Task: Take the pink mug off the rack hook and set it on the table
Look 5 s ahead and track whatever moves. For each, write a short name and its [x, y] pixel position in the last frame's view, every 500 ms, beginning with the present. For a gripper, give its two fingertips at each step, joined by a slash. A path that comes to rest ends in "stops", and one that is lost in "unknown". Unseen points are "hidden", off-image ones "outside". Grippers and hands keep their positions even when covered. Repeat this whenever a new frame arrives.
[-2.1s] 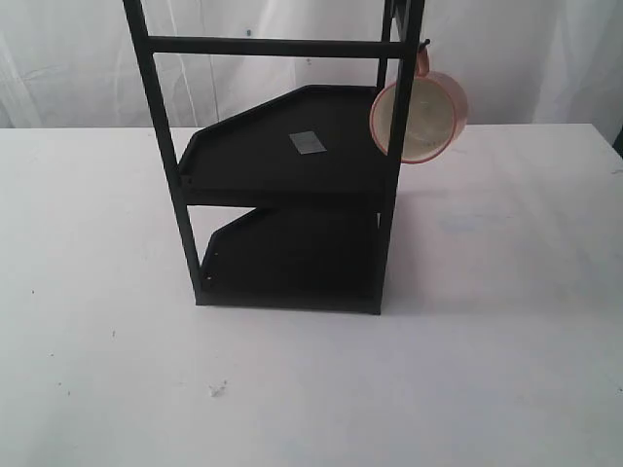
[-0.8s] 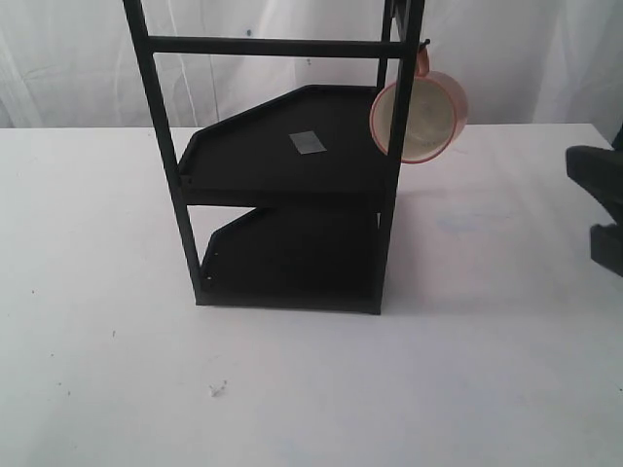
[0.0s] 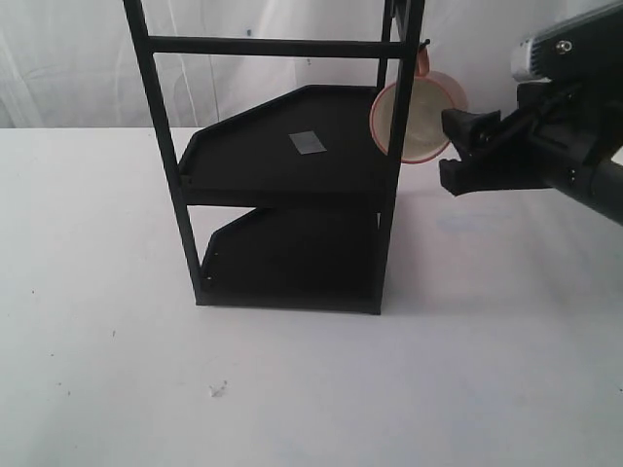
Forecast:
pink mug: [420, 115] [421, 114] [424, 113] [425, 112] [424, 113] [426, 111] [429, 109] [461, 89] [512, 100] [554, 126] [503, 168]
robot's right gripper: [447, 121]/[518, 95] [423, 103]/[488, 79] [456, 95]/[526, 76] [439, 93]/[505, 74] [427, 106]/[489, 87] [443, 99]/[473, 89] [452, 95]/[465, 90] [477, 72]/[492, 68] [545, 84]/[561, 78] [598, 107]/[614, 99] [504, 133]/[518, 124]

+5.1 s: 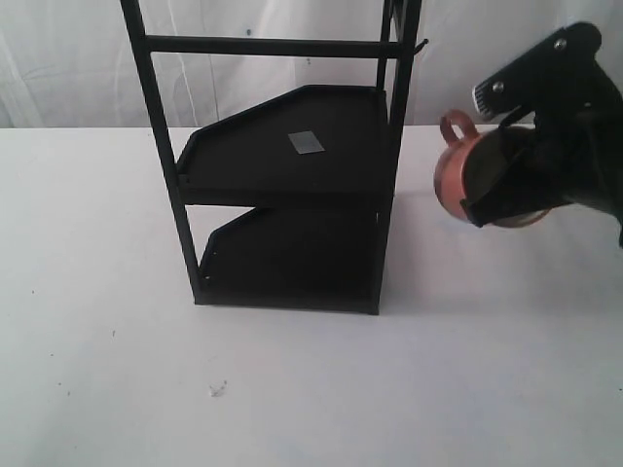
pink mug: [493, 176] [526, 177] [497, 201] [472, 249] [450, 332] [413, 357] [379, 343] [352, 347] [321, 354] [307, 350] [304, 360]
robot's right gripper: [507, 156]/[521, 147] [557, 149]/[573, 141] [505, 185]/[520, 177] [474, 220]/[487, 211] [462, 291]/[472, 280] [395, 346]/[402, 333] [374, 314]/[379, 302] [346, 331]/[351, 319] [319, 329]/[324, 317] [311, 338]/[316, 327] [305, 333]/[310, 322]

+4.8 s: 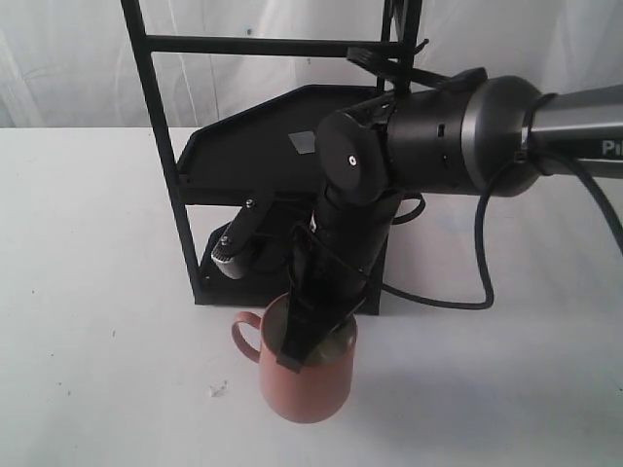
robot's right gripper: [310, 339]/[315, 328] [305, 345]/[311, 335] [301, 344]/[307, 333] [303, 348]/[308, 338] [301, 353]/[311, 335] [301, 347]/[314, 323] [299, 302]/[315, 278] [323, 265]/[342, 239] [407, 259]/[415, 250] [459, 267]/[460, 267] [461, 263]/[462, 263]

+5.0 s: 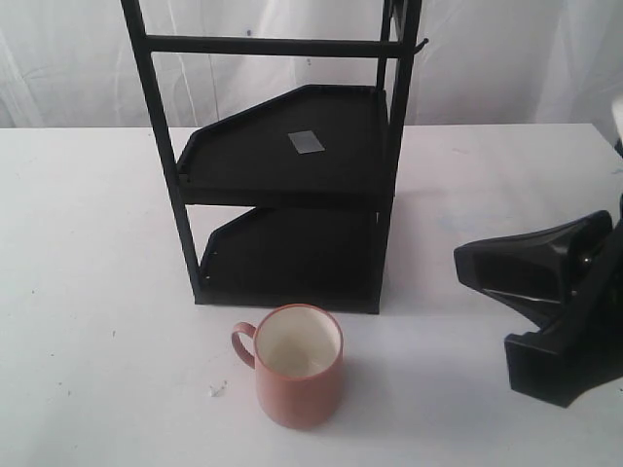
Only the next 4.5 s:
robot's right gripper: [461, 263]/[462, 263] [532, 177]/[532, 177] outside outside outside outside outside outside stops

